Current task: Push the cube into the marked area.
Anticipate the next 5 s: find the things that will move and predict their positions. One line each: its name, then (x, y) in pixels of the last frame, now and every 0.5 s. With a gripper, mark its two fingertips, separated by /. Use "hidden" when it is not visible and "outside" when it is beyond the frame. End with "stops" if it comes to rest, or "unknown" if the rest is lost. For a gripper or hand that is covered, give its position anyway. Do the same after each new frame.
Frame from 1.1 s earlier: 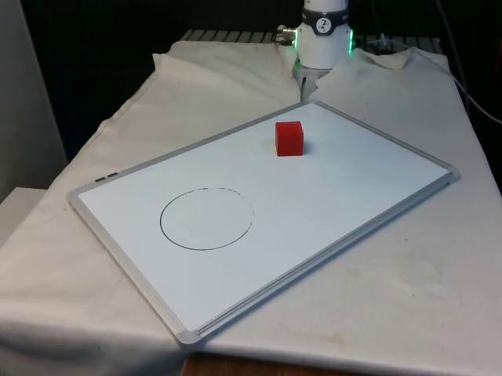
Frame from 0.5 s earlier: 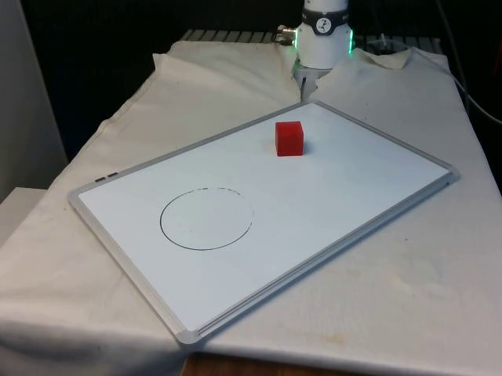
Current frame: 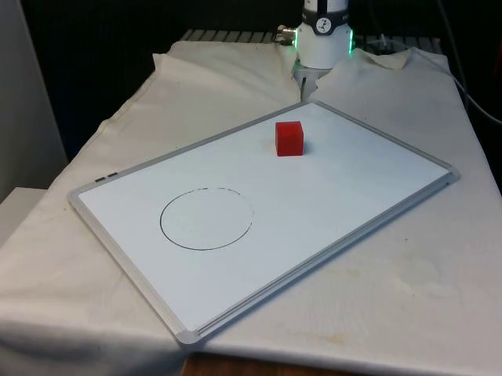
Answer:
red cube: (289, 139) (289, 139) (289, 139) (289, 139) (289, 139) (289, 139) (285, 143) (282, 145) (282, 146) (279, 151) (271, 154)
black robot gripper: (320, 13)/(325, 13) (318, 34)/(323, 34) (318, 60)/(322, 60) (317, 81)/(321, 81) (312, 103)/(316, 103) (303, 128)/(307, 128) (299, 142)/(303, 142) (297, 142)/(301, 142) (296, 137)/(300, 137) (293, 145)/(297, 145) (285, 148)/(289, 148)

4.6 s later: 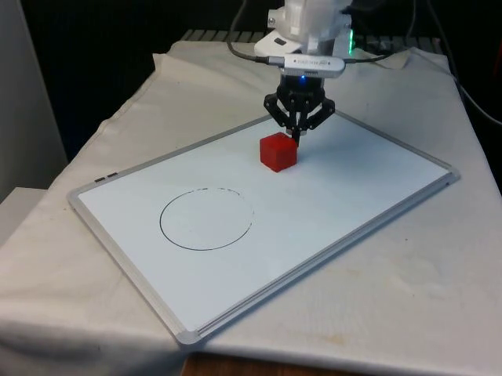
red cube: (278, 152) (269, 154) (258, 156) (247, 161) (236, 167) (222, 172) (209, 178) (201, 183) (198, 185) (195, 187) (193, 191)
black robot gripper: (293, 147)/(296, 147) (283, 148)/(287, 148) (272, 149)/(275, 150) (261, 156)/(265, 157) (251, 164)/(255, 165) (233, 166)/(237, 167) (216, 168)/(220, 169) (203, 173)/(207, 174) (185, 170)/(189, 172) (173, 169)/(177, 171) (171, 172)/(175, 174)

